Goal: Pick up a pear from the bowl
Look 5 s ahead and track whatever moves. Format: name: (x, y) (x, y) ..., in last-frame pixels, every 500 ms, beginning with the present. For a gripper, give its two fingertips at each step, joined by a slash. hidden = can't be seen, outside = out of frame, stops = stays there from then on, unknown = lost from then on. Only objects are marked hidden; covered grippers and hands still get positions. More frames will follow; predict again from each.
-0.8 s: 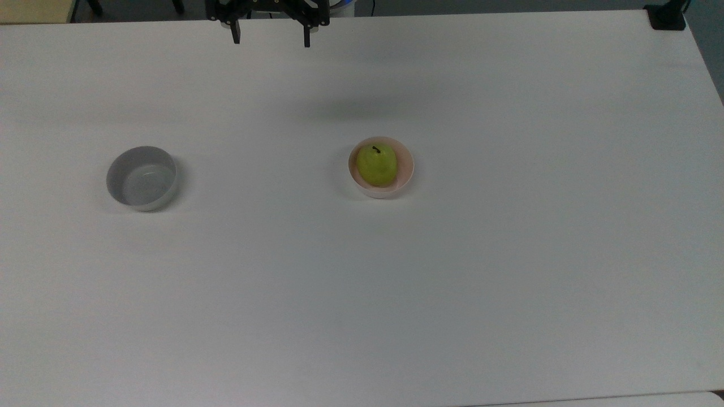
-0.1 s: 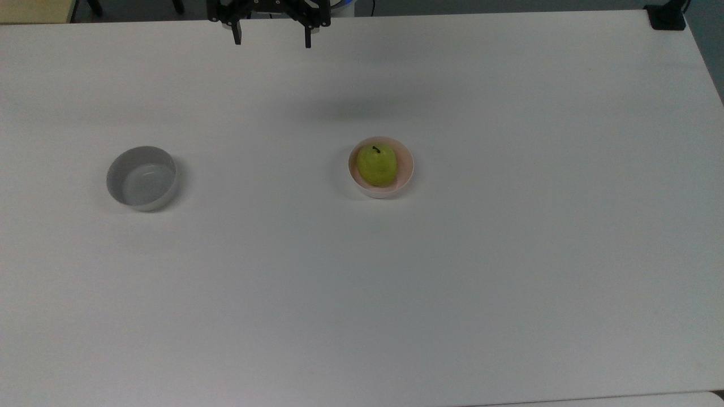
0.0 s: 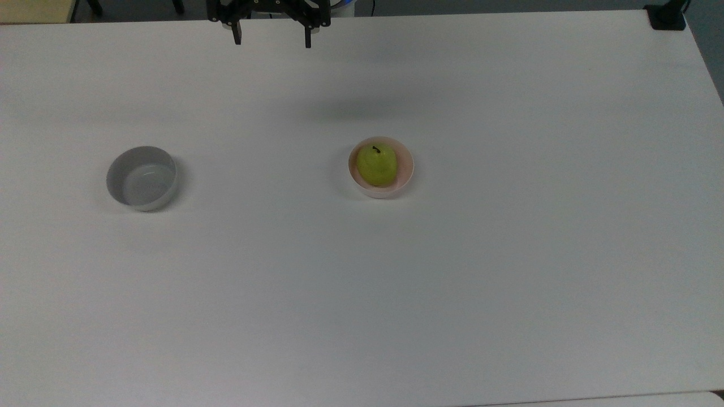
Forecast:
gripper: (241, 36)/(306, 41) (271, 39)/(335, 40) (337, 43)/(398, 36) (350, 86)/(405, 76) (354, 131)/(404, 121) (352, 147)/(401, 137) (349, 158)/(394, 148) (354, 161)/(394, 152) (359, 161)/(391, 155) stops

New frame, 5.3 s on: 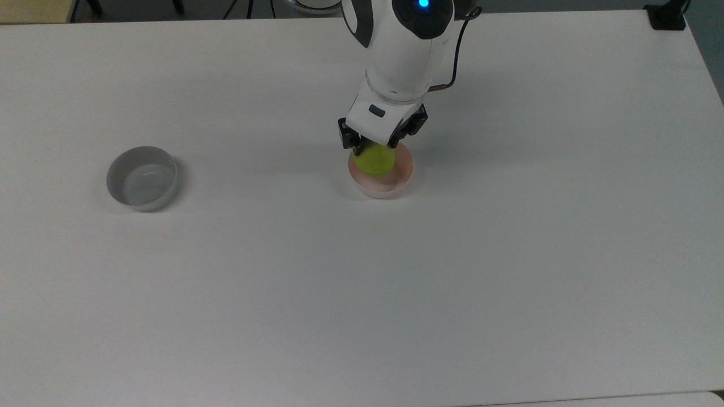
green pear: (374, 154) (373, 138) (317, 143) (259, 141) (258, 162) (261, 173) stops
gripper: (357, 150)/(391, 144) (358, 131)/(395, 126) (302, 133)/(341, 132) (238, 129)/(277, 130) (236, 150)/(273, 151) (241, 164)/(275, 164) (239, 164)/(277, 165) (232, 162)/(282, 163) (222, 121)/(280, 123) (236, 70)/(299, 73) (237, 34)/(302, 38)

